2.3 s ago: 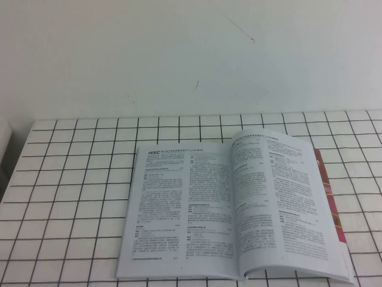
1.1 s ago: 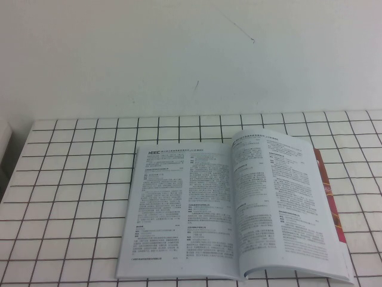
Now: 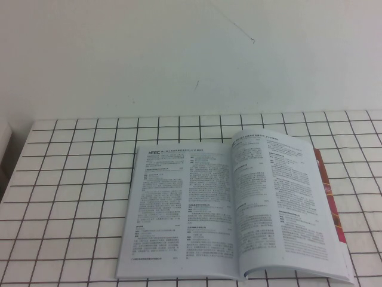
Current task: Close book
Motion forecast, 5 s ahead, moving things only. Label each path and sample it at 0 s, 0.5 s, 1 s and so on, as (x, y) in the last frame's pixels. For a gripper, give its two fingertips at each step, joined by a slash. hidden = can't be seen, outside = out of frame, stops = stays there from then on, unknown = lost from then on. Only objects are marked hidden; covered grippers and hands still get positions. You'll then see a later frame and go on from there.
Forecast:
HEEC catalogue book: (232, 210) (232, 210) (232, 210) (232, 210) (232, 210) (243, 211) (254, 211) (256, 209) (257, 209) (257, 209) (262, 207)
left gripper: outside outside outside (57, 212)/(56, 201) (112, 209)/(112, 200) (125, 210)/(125, 202) (130, 210)/(129, 202) (146, 194)/(146, 186) (150, 192)/(150, 184) (147, 194)/(147, 187) (169, 197)/(168, 189)
right gripper: outside outside outside (367, 141)/(369, 149) (259, 179)/(264, 187) (239, 201)/(245, 208) (245, 203)/(251, 213) stops

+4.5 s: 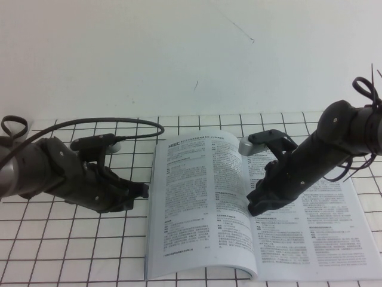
HEEC catalogue book: (257, 209) (262, 207) (268, 204) (284, 200) (300, 207) (305, 212) stops
left gripper: (147, 194)/(147, 187) (169, 197)/(168, 189) (190, 190)/(189, 182) (210, 166)/(209, 158) (222, 167)/(221, 158) (181, 156)/(181, 147) (96, 146)/(98, 136) outside outside outside outside
right gripper: (248, 202)/(253, 215) (247, 201)/(252, 214) (246, 199)/(251, 214) (256, 198)/(262, 210) (308, 174)/(316, 182) (362, 137)/(369, 147) outside outside outside outside outside

